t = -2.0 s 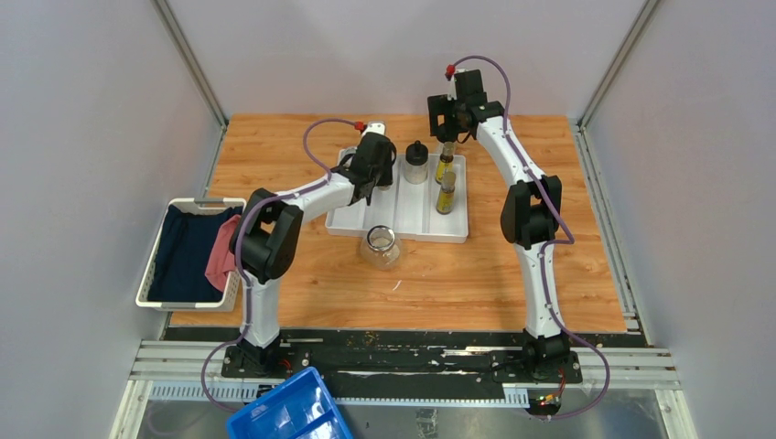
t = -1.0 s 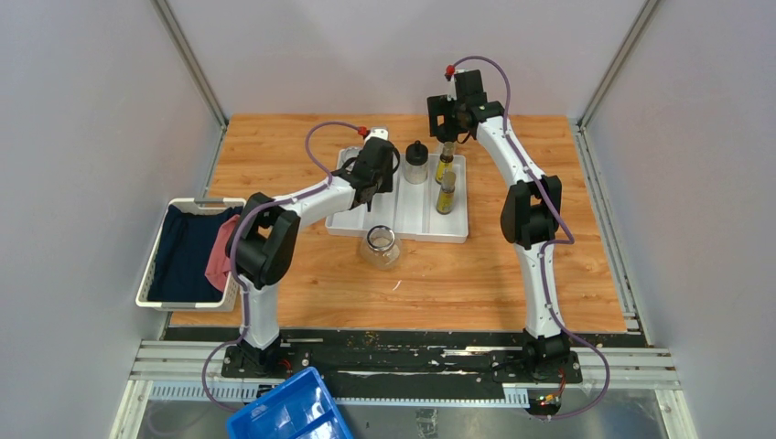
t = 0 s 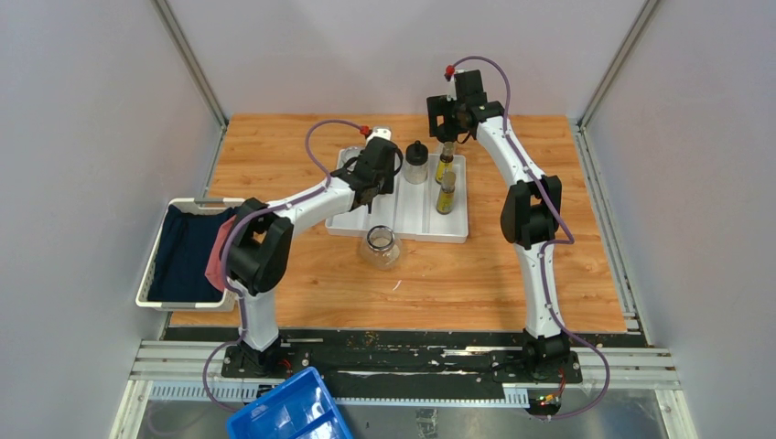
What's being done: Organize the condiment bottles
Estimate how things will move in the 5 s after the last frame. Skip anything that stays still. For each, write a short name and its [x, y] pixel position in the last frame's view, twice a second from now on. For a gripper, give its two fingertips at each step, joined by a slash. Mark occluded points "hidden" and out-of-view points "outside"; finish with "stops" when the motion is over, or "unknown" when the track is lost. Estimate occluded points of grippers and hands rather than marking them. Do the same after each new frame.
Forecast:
clear bottle with black spout cap: [446, 137] [446, 137] [446, 137] [446, 137] [446, 137] [446, 137] [446, 137] [446, 137] [446, 133] [448, 120] [444, 111]
robot's left gripper: [375, 181]/[388, 181] [375, 188]/[387, 189] [373, 191]/[385, 192] [372, 191]/[385, 192] [370, 191]/[389, 192] [368, 182]/[388, 183] [365, 170]/[386, 171] [362, 167]/[383, 168] [362, 167]/[382, 167] [360, 163]/[380, 164] [355, 164]/[375, 164]
robot's right gripper: [431, 132]/[461, 128] [432, 137]/[461, 133] [432, 137]/[461, 133] [432, 137]/[461, 133] [432, 137]/[461, 133] [432, 135]/[461, 132] [433, 134]/[460, 130] [438, 136]/[456, 133] [439, 134]/[457, 130] [443, 110]/[462, 106] [436, 101]/[457, 94]

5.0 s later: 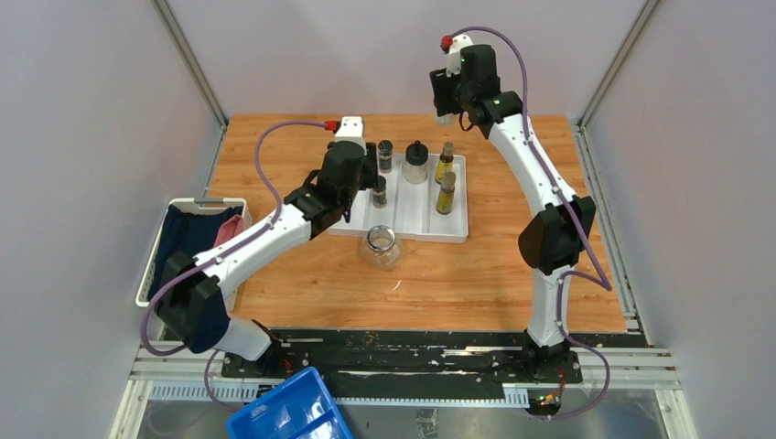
clear bottle with black spout cap: [445, 109] [431, 136] [417, 164] hidden hidden hidden hidden [412, 193] stops
robot's left gripper: [355, 164]/[375, 165] [353, 167]/[373, 168] [347, 175]/[367, 176] [344, 175]/[364, 176] [342, 175]/[363, 176] [341, 178]/[362, 179] [338, 177]/[358, 178] [338, 180]/[358, 181] [340, 182]/[360, 183] [341, 183]/[361, 184] [337, 183]/[366, 185]
robot's right gripper: [437, 101]/[458, 94] [423, 118]/[445, 107] [409, 155]/[430, 142] [406, 166]/[427, 152] [404, 174]/[424, 161] [395, 183]/[415, 173] [395, 186]/[415, 179] [402, 184]/[422, 178] stops

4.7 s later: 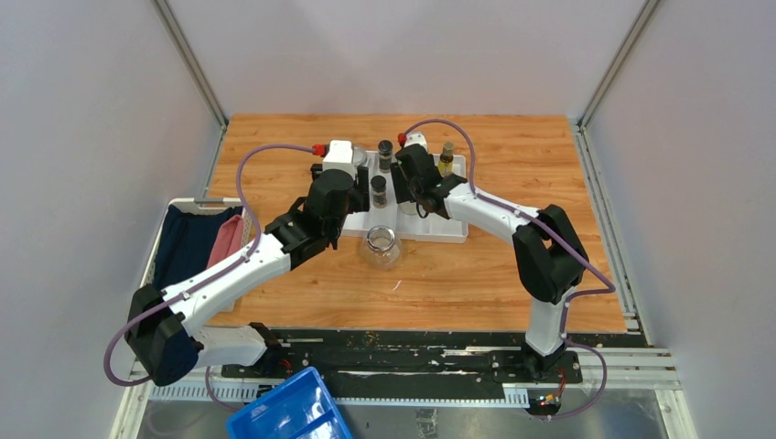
robot's left gripper: [338, 183]/[364, 184] [337, 184]/[366, 186] [337, 184]/[366, 186] [336, 188]/[365, 189] [347, 208]/[380, 214] [354, 234]/[388, 241] [364, 241]/[398, 246] [373, 244]/[406, 247] [374, 243]/[400, 245] [367, 243]/[390, 246] [349, 250]/[371, 255]
robot's right gripper: [402, 189]/[422, 184] [402, 189]/[423, 184] [401, 189]/[426, 183] [399, 179]/[425, 173] [414, 123]/[446, 117] [426, 124]/[458, 119] [429, 130]/[461, 125] [427, 137]/[458, 131] [427, 143]/[457, 137] stops

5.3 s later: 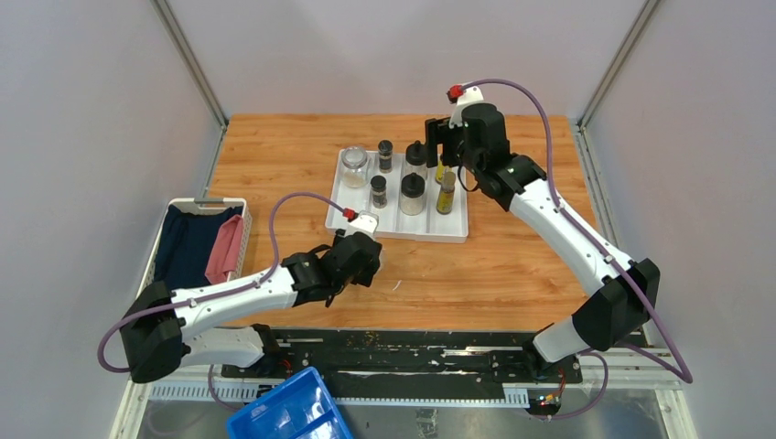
robot's left gripper: [351, 258]/[371, 266] [361, 261]/[379, 271] [346, 248]/[379, 262] [356, 245]/[388, 260] [359, 240]/[390, 254] [361, 239]/[391, 252] [367, 239]/[391, 247] [363, 237]/[387, 244] [356, 228]/[381, 234] [341, 211]/[367, 217] [335, 194]/[359, 199]

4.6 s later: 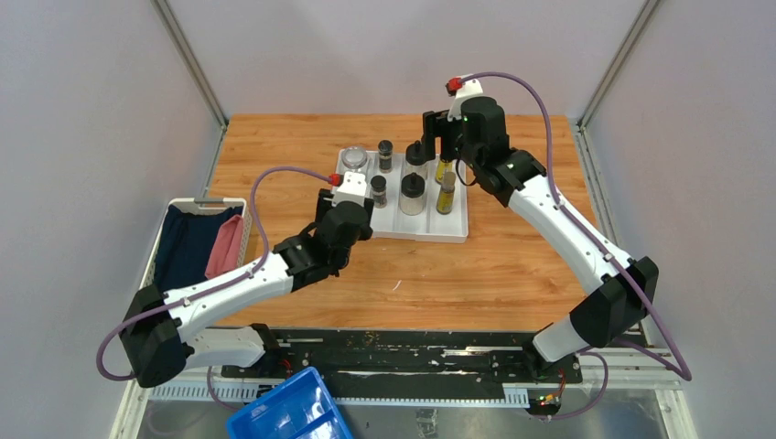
robot's left gripper: [334, 206]/[360, 211] [335, 191]/[360, 196] [337, 186]/[360, 189] [339, 187]/[361, 189] [337, 188]/[360, 190] [338, 187]/[361, 189] [335, 187]/[363, 189] [335, 184]/[362, 186] stops

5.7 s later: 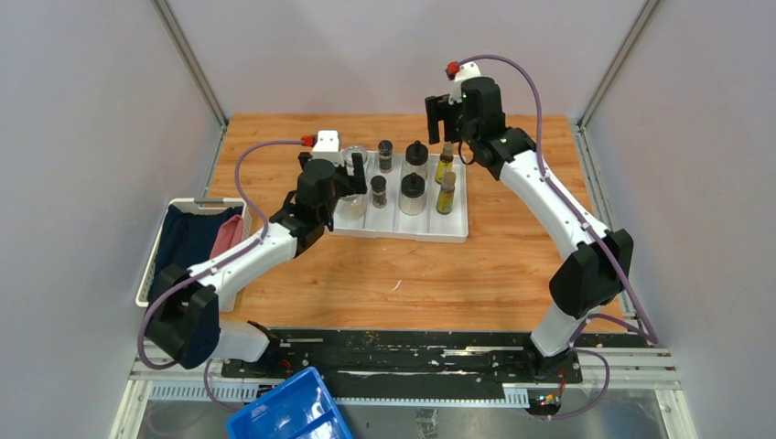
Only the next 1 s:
robot's left gripper: [329, 167]/[362, 167] [304, 159]/[339, 156] [307, 164]/[340, 164]
robot's right gripper: [430, 125]/[462, 118] [460, 151]/[498, 145] [480, 156]/[518, 154]

